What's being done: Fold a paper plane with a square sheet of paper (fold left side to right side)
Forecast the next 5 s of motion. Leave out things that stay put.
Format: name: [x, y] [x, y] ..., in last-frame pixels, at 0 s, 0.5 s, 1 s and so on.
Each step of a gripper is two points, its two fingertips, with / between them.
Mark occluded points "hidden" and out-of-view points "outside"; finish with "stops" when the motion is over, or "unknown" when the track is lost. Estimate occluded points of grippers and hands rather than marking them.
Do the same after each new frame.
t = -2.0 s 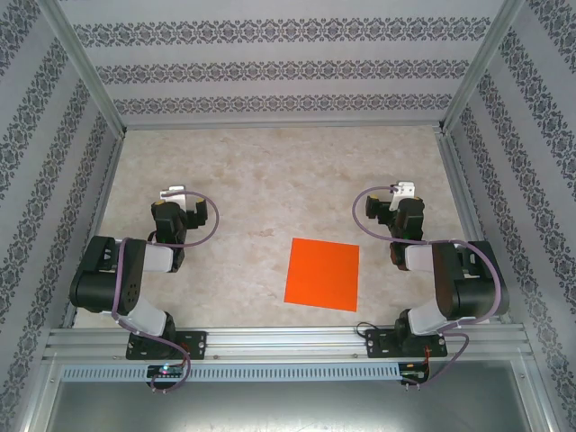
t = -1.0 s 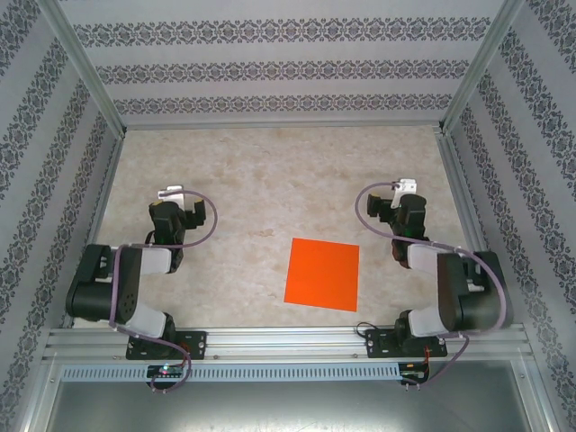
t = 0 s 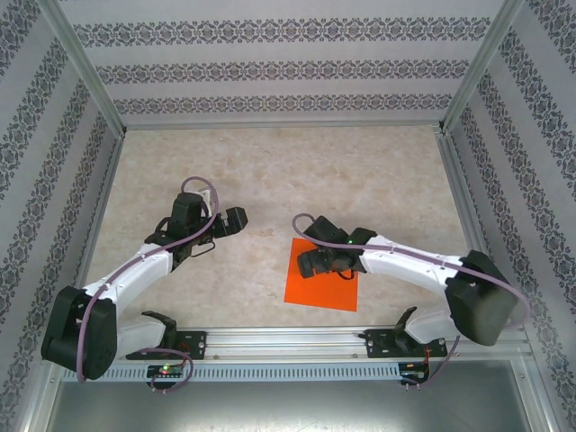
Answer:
orange square paper sheet: [322, 274] [317, 270] [301, 253] [287, 239] [287, 239] [288, 237] [289, 237] [293, 230] [304, 212] stops
robot's left gripper: [219, 222]/[244, 216] [214, 222]/[240, 215] [213, 223]/[239, 216] [225, 228]/[242, 224] [255, 247]/[270, 245] [259, 248]/[273, 246] [260, 248]/[273, 246] [250, 231]/[270, 228] [245, 203]/[261, 203] [275, 192]/[280, 202] [279, 201]/[279, 201]
robot's right gripper: [307, 266]/[337, 258] [303, 272]/[330, 265] [282, 249]/[306, 242] [276, 230]/[301, 223] [296, 221]/[322, 217] [292, 224]/[317, 222] [289, 234]/[308, 231] [297, 232]/[304, 231] [306, 208]/[311, 206] [306, 211]/[309, 207] [318, 205]/[337, 198]

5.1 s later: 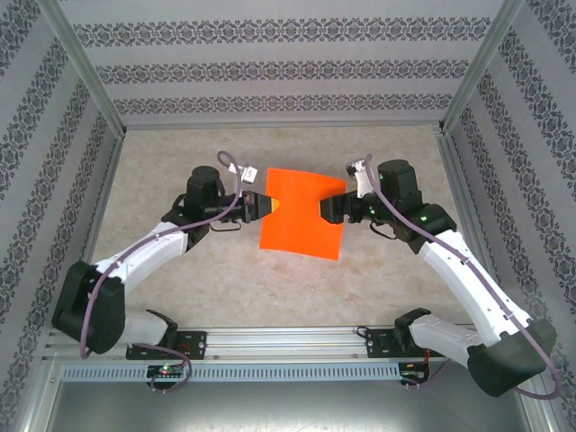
orange square paper sheet: [301, 213] [291, 229] [286, 234] [288, 234] [294, 231] stops
robot's left gripper: [279, 204]/[279, 204] [272, 221]/[272, 221] [265, 224]/[266, 224] [271, 222]/[282, 219] [290, 222]/[299, 218] [292, 221]/[297, 219] [292, 221]/[297, 219] [290, 220]/[296, 217] [278, 226]/[291, 222] [282, 236]/[292, 233] [281, 236]/[292, 234]
robot's right gripper: [320, 205]/[342, 198] [328, 221]/[334, 221] [315, 233]/[315, 233] [311, 235]/[311, 235] [314, 231]/[317, 231] [302, 219]/[309, 222] [300, 221]/[307, 225] [305, 226]/[305, 226] [312, 231]/[312, 231] [310, 230]/[314, 231] [325, 219]/[336, 221]

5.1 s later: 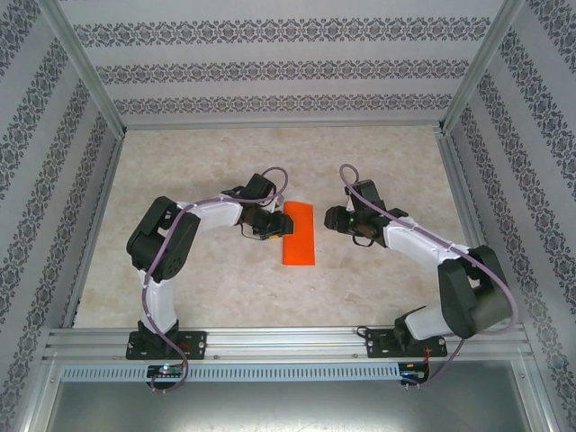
robot's right gripper: [329, 220]/[341, 222] [331, 218]/[343, 221] [331, 218]/[343, 221] [330, 219]/[342, 221] [329, 219]/[341, 222] [327, 223]/[335, 224] [322, 228]/[331, 229] [322, 227]/[330, 229] [322, 227]/[326, 228] [308, 232]/[308, 232] [309, 237]/[309, 237]

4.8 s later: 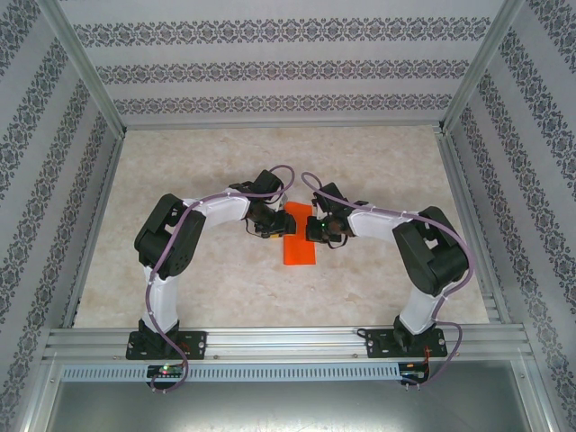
robot's left gripper: [281, 236]/[293, 235] [275, 231]/[290, 229] [292, 231]/[296, 230] [288, 238]/[291, 237] [277, 238]/[280, 237] [293, 230]/[296, 229] [292, 236]/[295, 235] [292, 236]/[296, 235] [293, 236]/[297, 235] [292, 239]/[295, 239] [288, 251]/[289, 251]
robot's right gripper: [309, 237]/[309, 237] [308, 236]/[308, 236] [307, 236]/[307, 236] [307, 236]/[307, 236] [307, 236]/[307, 236] [307, 236]/[307, 236] [308, 237]/[308, 237] [302, 220]/[302, 220] stops

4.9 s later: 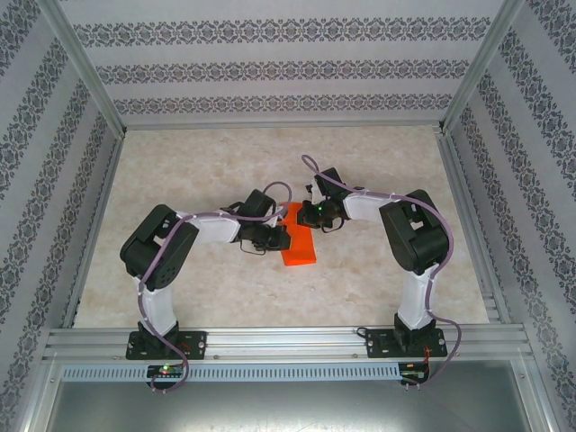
robot's left gripper: [289, 247]/[290, 247] [288, 260]/[289, 260] [293, 256]/[294, 256] [289, 264]/[289, 264] [299, 243]/[300, 243] [294, 245]/[295, 245] [294, 245]/[295, 245] [295, 245]/[296, 245] [294, 236]/[296, 236] [290, 233]/[292, 233] [275, 211]/[277, 211]
robot's right gripper: [300, 223]/[300, 223] [300, 223]/[300, 223] [301, 223]/[301, 223] [301, 224]/[301, 224] [300, 224]/[300, 224] [300, 224]/[300, 224] [305, 214]/[309, 215] [306, 257]/[307, 257] stops

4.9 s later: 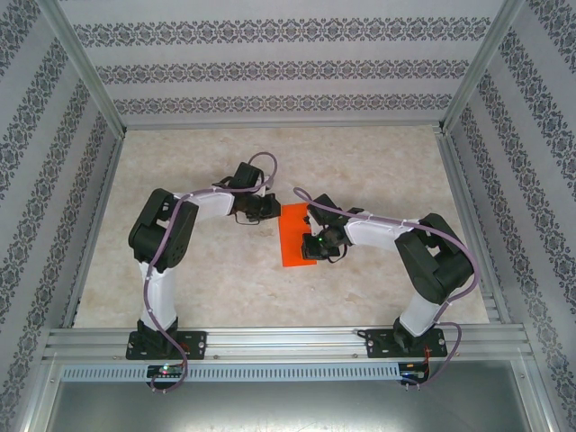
robot's left gripper: [278, 214]/[280, 214] [275, 211]/[277, 211] [291, 226]/[293, 226] [289, 219]/[290, 219] [285, 209]/[286, 208] [279, 197]/[281, 197] [262, 197]/[265, 196] [283, 233]/[286, 232] [282, 234]/[285, 233] stops
robot's right gripper: [307, 258]/[307, 258] [307, 258]/[307, 258] [307, 258]/[307, 258] [306, 256]/[306, 256] [305, 256]/[305, 256] [304, 255]/[304, 255] [298, 252]/[306, 252] [314, 228]/[331, 233] [310, 231]/[331, 239] [307, 235]/[322, 241] [303, 242]/[316, 248]

